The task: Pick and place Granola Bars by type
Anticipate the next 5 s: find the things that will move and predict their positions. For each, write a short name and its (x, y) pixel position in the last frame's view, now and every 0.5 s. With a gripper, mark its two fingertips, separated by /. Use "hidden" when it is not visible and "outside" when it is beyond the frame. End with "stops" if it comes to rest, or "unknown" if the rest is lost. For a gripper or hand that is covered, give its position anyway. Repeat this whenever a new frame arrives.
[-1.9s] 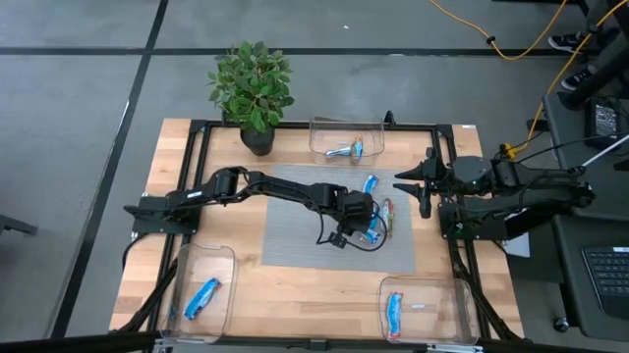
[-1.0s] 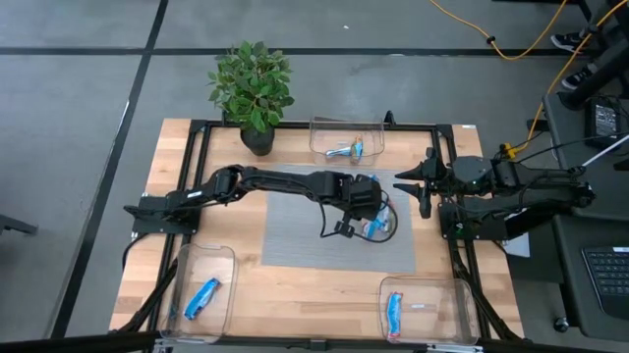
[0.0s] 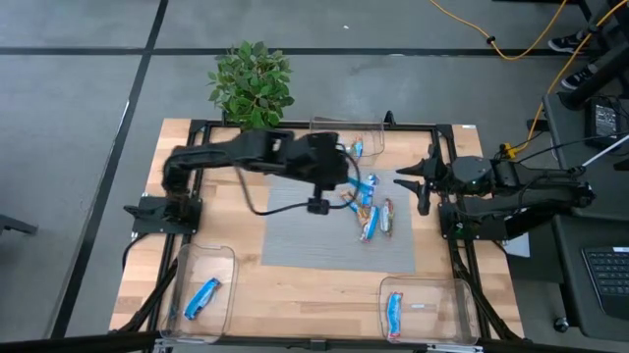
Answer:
blue and silver granola bar: (356, 183) (311, 216) (282, 252) (257, 282) (216, 294) (204, 298) (203, 304) (204, 310) (205, 317) stops
robot's left gripper: (347, 179)/(347, 180) (302, 212)/(302, 213) (273, 249)/(273, 250) (250, 283)/(250, 283) (207, 303)/(207, 303) (193, 299)/(193, 299) (196, 303)/(197, 304) (191, 296)/(198, 302) (208, 262)/(216, 269) (249, 199)/(256, 208) (275, 181)/(281, 190)
robot's right gripper: (394, 180)/(396, 172) (391, 179)/(393, 171) (385, 182)/(387, 174) (375, 184)/(377, 176) stops

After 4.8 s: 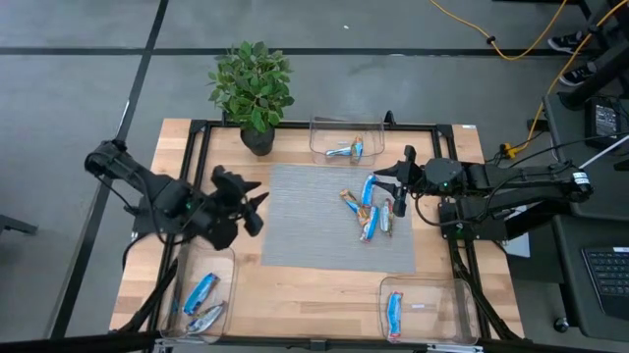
robot's left gripper: (261, 184)/(268, 193) (302, 183)/(306, 193) (316, 196)/(318, 206) (314, 183)/(317, 192) (312, 174)/(314, 183) (277, 148)/(279, 155) (242, 155)/(243, 160) (246, 171)/(247, 174) (253, 191)/(253, 193) (253, 198)/(253, 198) (253, 198)/(253, 199)
robot's right gripper: (372, 181)/(374, 173) (374, 183)/(376, 175) (390, 202)/(394, 191) (395, 209)/(406, 198) (392, 208)/(404, 199) (390, 210)/(403, 201) stops

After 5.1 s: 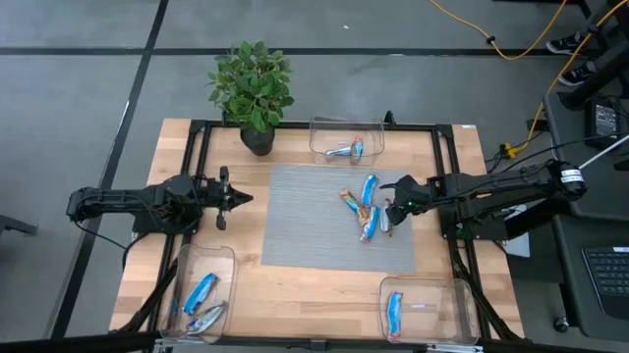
silver granola bar: (387, 217) (387, 217) (386, 217) (385, 217) (394, 214) (403, 219) (409, 245) (413, 284) (412, 310) (413, 313) (414, 315)
robot's right gripper: (390, 212)/(403, 205) (384, 207)/(398, 199) (381, 205)/(389, 200) (385, 205)/(386, 204) (391, 198)/(392, 197) (397, 202)/(397, 201) (399, 231)/(398, 229) (399, 273)/(398, 271) (398, 300)/(397, 299) (401, 306)/(401, 304) (407, 302)/(407, 301)

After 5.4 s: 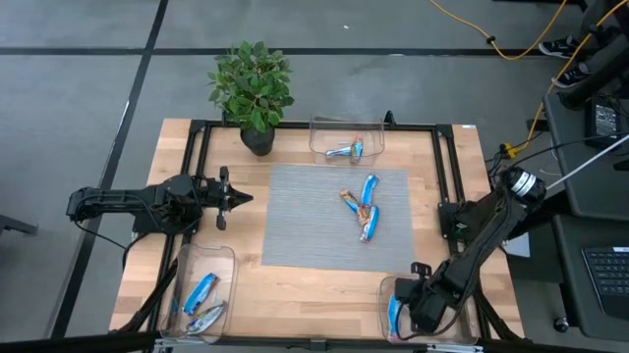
robot's right gripper: (409, 305)/(409, 303) (410, 309)/(410, 305) (409, 312)/(410, 307) (418, 321)/(420, 309) (415, 298)/(416, 284) (394, 254)/(393, 240) (384, 218)/(382, 204) (364, 184)/(363, 171) (360, 184)/(362, 173) (370, 201)/(373, 191) (369, 211)/(376, 199)

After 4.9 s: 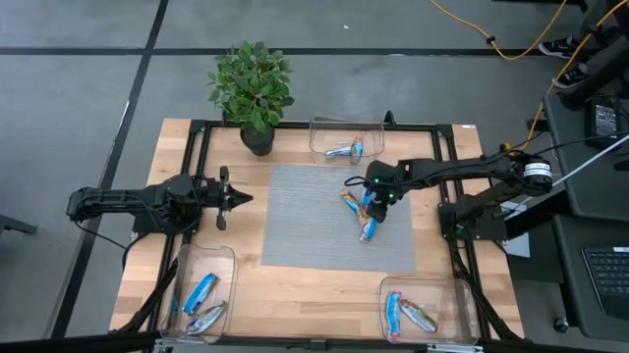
blue granola bar: (370, 224) (370, 224) (371, 225) (371, 226) (372, 228) (372, 230) (376, 234) (376, 233) (377, 229) (384, 219) (393, 225)
robot's right gripper: (369, 212)/(375, 201) (372, 214)/(380, 202) (370, 211)/(375, 203) (374, 209)/(374, 209) (373, 214)/(374, 212) (374, 222)/(378, 211) (386, 229)/(389, 217) (388, 228)/(389, 222) (387, 224)/(388, 223) (384, 211)/(384, 210) (409, 213)/(409, 213)

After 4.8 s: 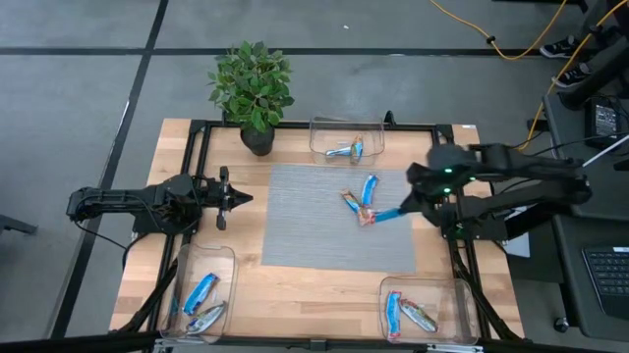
blue granola bar: (388, 214) (400, 243) (411, 272) (412, 306) (411, 314) (410, 318) (411, 318) stops
robot's right gripper: (399, 212)/(399, 211) (417, 229)/(417, 229) (426, 267)/(425, 267) (430, 302)/(430, 302) (427, 315)/(427, 314) (427, 318)/(428, 317) (429, 320)/(431, 317) (431, 316)/(435, 309) (425, 271)/(430, 265) (413, 241)/(415, 234) (382, 216)/(383, 209)

